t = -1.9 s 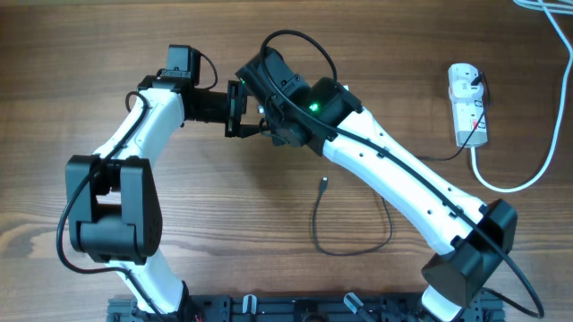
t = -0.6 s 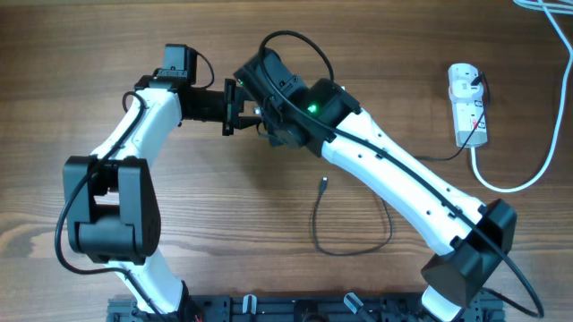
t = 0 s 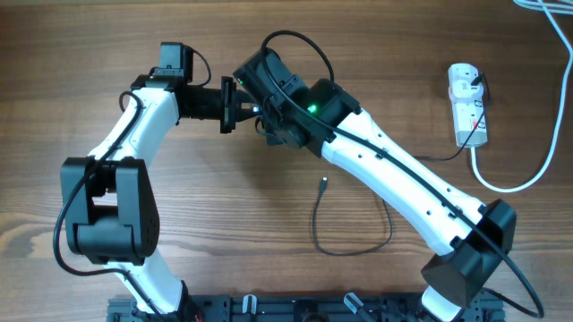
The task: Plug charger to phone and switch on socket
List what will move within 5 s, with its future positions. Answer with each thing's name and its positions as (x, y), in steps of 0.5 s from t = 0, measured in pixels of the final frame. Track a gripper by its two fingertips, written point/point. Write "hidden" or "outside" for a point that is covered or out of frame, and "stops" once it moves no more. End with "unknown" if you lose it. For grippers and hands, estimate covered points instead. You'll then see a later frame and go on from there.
blue-screen Galaxy phone: hidden hidden (271, 106) (267, 107) (260, 107) (253, 107) (255, 106) (252, 105) (248, 105) (243, 106) (237, 107)
robot's left gripper: (275, 110)/(275, 107) (277, 111)/(277, 111) (276, 110)/(276, 109) (269, 97)/(269, 97) (249, 103)/(249, 103) (259, 115)/(259, 115) (260, 115)/(260, 115) (257, 113)/(258, 113) (255, 112)/(255, 112) (247, 114)/(247, 114) (243, 113)/(243, 113)
robot's right gripper: (273, 104)/(273, 107) (271, 70)/(285, 119) (358, 57)/(398, 95) (389, 78)/(437, 103) (379, 109)/(423, 129) (374, 107)/(417, 128) (361, 109)/(403, 130) (353, 110)/(393, 132) (351, 127)/(391, 147) (343, 125)/(383, 144) (341, 126)/(381, 144)

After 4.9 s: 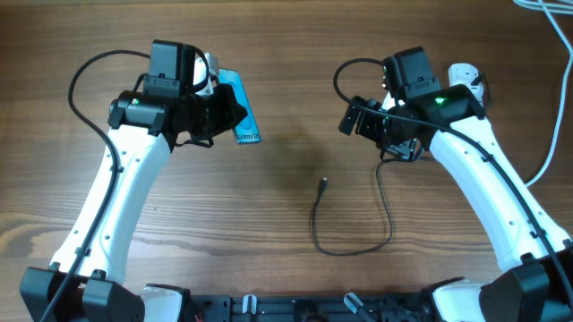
blue-screen Galaxy phone: (239, 106) (230, 109) (219, 111) (205, 113) (192, 115) (187, 115) (187, 115) (187, 115) (195, 109) (224, 84) (263, 79)
black charger cable plug: (322, 185) (322, 185) (322, 185) hidden hidden hidden hidden hidden hidden hidden (296, 159)
robot's left gripper: (243, 113)/(243, 113) (239, 114)/(239, 114) (222, 117)/(222, 117) (193, 127)/(193, 127) (193, 126)/(193, 125) (193, 126)/(193, 125) (193, 125)/(193, 125) (193, 125)/(193, 125) (193, 125)/(193, 125) (224, 99)/(224, 98) (267, 84)/(268, 84)
robot's right gripper: (342, 126)/(382, 144) (322, 140)/(361, 153) (314, 163)/(340, 170) (321, 188)/(350, 193) (316, 187)/(340, 192) (311, 191)/(331, 195) (315, 193)/(328, 196) (319, 195)/(325, 196) (321, 195)/(322, 195) (303, 185)/(303, 185) (298, 175)/(299, 175)

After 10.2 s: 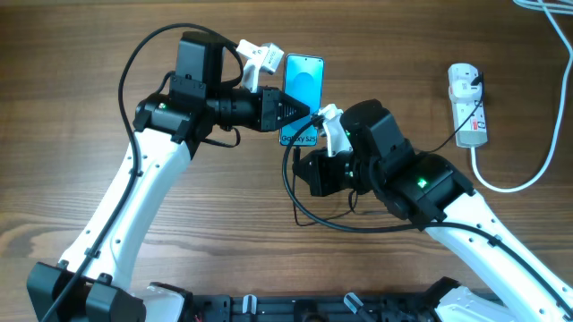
blue-screen Galaxy phone: (302, 100) (301, 101) (301, 104) (291, 108) (284, 116) (288, 124) (298, 129) (306, 134) (307, 136) stops
black charger cable plug: (296, 153) (295, 154) (295, 156) (288, 160) (283, 164) (287, 168) (296, 172) (304, 176) stops
robot's left gripper: (306, 111)/(306, 111) (305, 112)/(306, 112) (305, 109)/(306, 109) (300, 114)/(300, 115) (286, 129)/(287, 129) (294, 133)/(294, 133) (300, 140)/(300, 140) (310, 143)/(310, 143) stops
robot's right gripper: (296, 167)/(297, 167) (295, 167)/(296, 167) (297, 163)/(298, 162) (291, 153)/(319, 146) (311, 151)/(355, 149) (342, 143)/(386, 150) (342, 143)/(386, 151) (342, 142)/(386, 150) (340, 141)/(385, 150) (333, 144)/(376, 153) (331, 145)/(374, 154)

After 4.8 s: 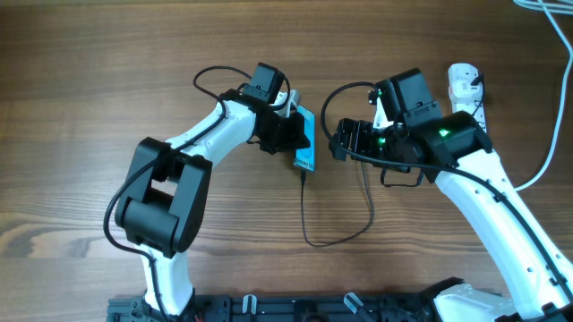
robot's left gripper: (308, 145)/(308, 145) (306, 146)/(308, 146) (302, 149)/(309, 147) (286, 150)/(308, 146) (273, 148)/(310, 142) (214, 119)/(258, 108) (199, 114)/(246, 102) stops
robot's right gripper: (332, 144)/(375, 154) (331, 145)/(374, 154) (331, 145)/(373, 154) (331, 145)/(374, 154) (332, 149)/(375, 158) (356, 142)/(399, 156) (454, 112)/(491, 144) (486, 105)/(516, 145) (487, 118)/(510, 157) (519, 118)/(531, 161) (526, 112)/(536, 155)

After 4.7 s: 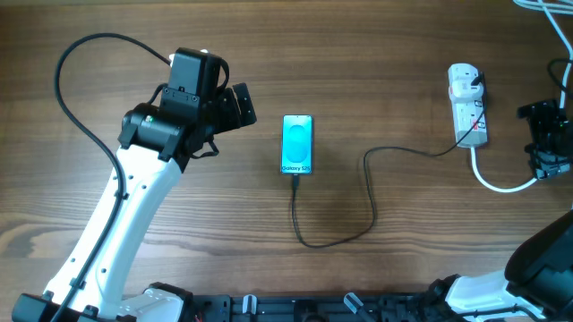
robot's right gripper: (521, 115)/(533, 158) (530, 110)/(540, 153) (496, 106)/(512, 144) (493, 99)/(510, 136) (494, 96)/(512, 132) (498, 90)/(515, 127) (500, 89)/(517, 125) (501, 88)/(518, 125) (503, 90)/(523, 125) (489, 105)/(510, 139) (490, 102)/(509, 136)

